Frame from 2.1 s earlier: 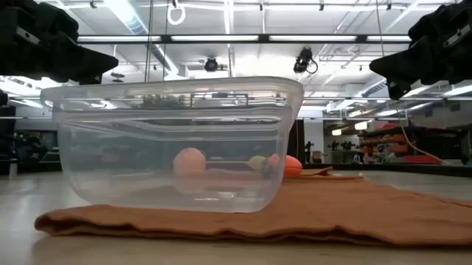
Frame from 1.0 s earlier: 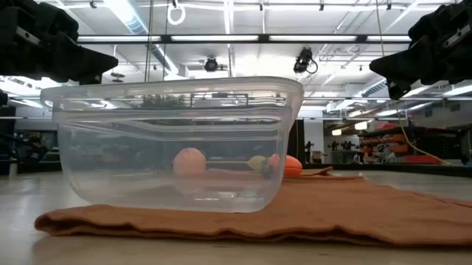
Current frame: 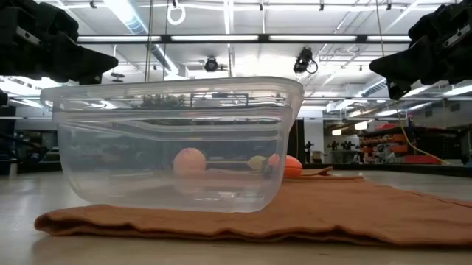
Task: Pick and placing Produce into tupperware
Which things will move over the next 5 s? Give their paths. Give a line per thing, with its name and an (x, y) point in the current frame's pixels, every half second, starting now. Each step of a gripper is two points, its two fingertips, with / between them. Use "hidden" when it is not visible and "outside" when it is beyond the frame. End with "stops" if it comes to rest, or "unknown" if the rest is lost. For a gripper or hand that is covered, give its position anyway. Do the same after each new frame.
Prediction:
robot's left gripper: (118, 64)/(116, 62) (117, 64)/(116, 63) (117, 64)/(116, 63) (118, 64)/(116, 62) (118, 63)/(116, 62) (117, 62)/(116, 61) (121, 27)/(120, 26) (134, 10)/(134, 8) (165, 23)/(165, 22) (168, 41)/(169, 40) (175, 79)/(176, 78)
robot's right gripper: (371, 67)/(371, 67) (371, 67)/(371, 67) (371, 67)/(371, 67) (371, 67)/(371, 67) (371, 67)/(371, 67) (370, 67)/(370, 67) (366, 64)/(366, 65) (364, 38)/(361, 44) (324, 15)/(323, 20) (312, 53)/(314, 56) (311, 80)/(312, 85)

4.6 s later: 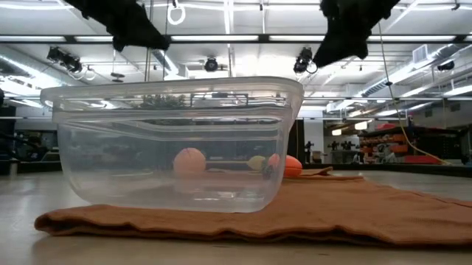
robot's left gripper: (169, 50)/(170, 48) (176, 80)/(178, 79) (179, 78)/(182, 78) (178, 79)/(180, 79) (177, 80)/(179, 80) (177, 80)/(179, 80) (177, 80)/(179, 80) (177, 80)/(179, 80) (177, 80)/(179, 80) (177, 80)/(179, 80) (173, 84)/(175, 84)
robot's right gripper: (313, 64)/(316, 67) (308, 85)/(310, 90) (282, 91)/(288, 98) (263, 98)/(270, 103) (269, 136)/(277, 139) (266, 152)/(273, 154) (264, 152)/(271, 154) (265, 160)/(272, 163) (262, 165)/(269, 166) (263, 165)/(268, 166) (261, 151)/(265, 152)

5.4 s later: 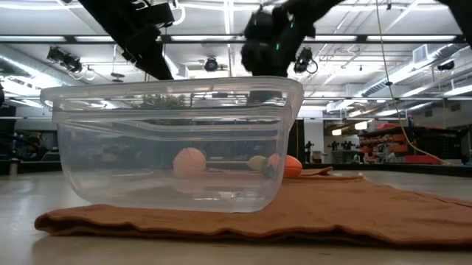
pink-red peach: hidden (243, 34) hidden (340, 32) (316, 40) (278, 51) (251, 75) (255, 114) (253, 127) (249, 133) (245, 161)
robot's left gripper: (173, 83)/(175, 84) (173, 83)/(175, 84) (173, 84)/(175, 84) (172, 85)/(173, 85) (170, 86)/(172, 86) (169, 87)/(170, 87) (167, 88)/(169, 89) stops
robot's right gripper: (249, 102)/(253, 106) (240, 26)/(242, 38) outside (322, 7)/(316, 28) (323, 38)/(316, 56) (271, 37)/(266, 56) (257, 100)/(251, 107) (256, 125)/(249, 128) (253, 124)/(246, 127) (247, 133)/(240, 136) (244, 162)/(237, 162)

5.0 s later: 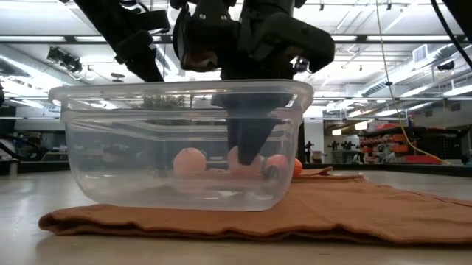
pink-red peach: (245, 161) (241, 160) (235, 164) (230, 167) (224, 170) stops
robot's right gripper: (244, 162)/(237, 162) (239, 160)/(234, 161) (226, 156)/(222, 158) (224, 155)/(220, 157) (225, 154)/(220, 157) (234, 145)/(229, 148) (233, 61)/(231, 73) (290, 91)/(287, 96) (328, 121)/(326, 123) (323, 136)/(324, 136) (308, 126)/(312, 128)

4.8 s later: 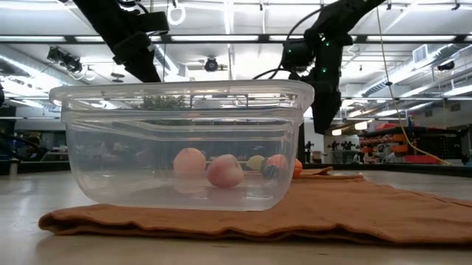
robot's right gripper: (316, 132)/(319, 133) (291, 122)/(295, 124) (271, 125)/(275, 126) (271, 139)/(274, 140) (259, 138)/(261, 138) (263, 145)/(262, 143) (256, 145)/(256, 140) (250, 142)/(251, 136) (252, 144)/(252, 139) (253, 145)/(254, 144) (257, 155)/(258, 154)

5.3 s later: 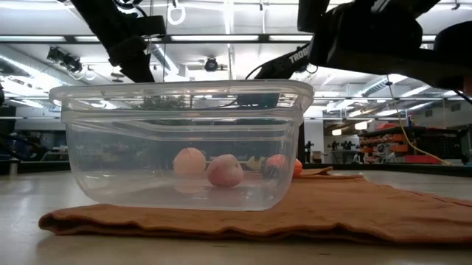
yellow lemon: (257, 163) (257, 163) (257, 163) (257, 163) (257, 163) (262, 155) (258, 118) (254, 79) (248, 55) (256, 70) (260, 83)
robot's right gripper: (256, 158)/(258, 157) (254, 158)/(256, 158) (255, 164)/(256, 164) (253, 164)/(254, 163) (253, 164)/(254, 164) (257, 151)/(258, 151) (253, 111)/(253, 113) (249, 75)/(248, 80) (245, 50)/(243, 60) (251, 63)/(248, 75) (242, 64)/(236, 81)

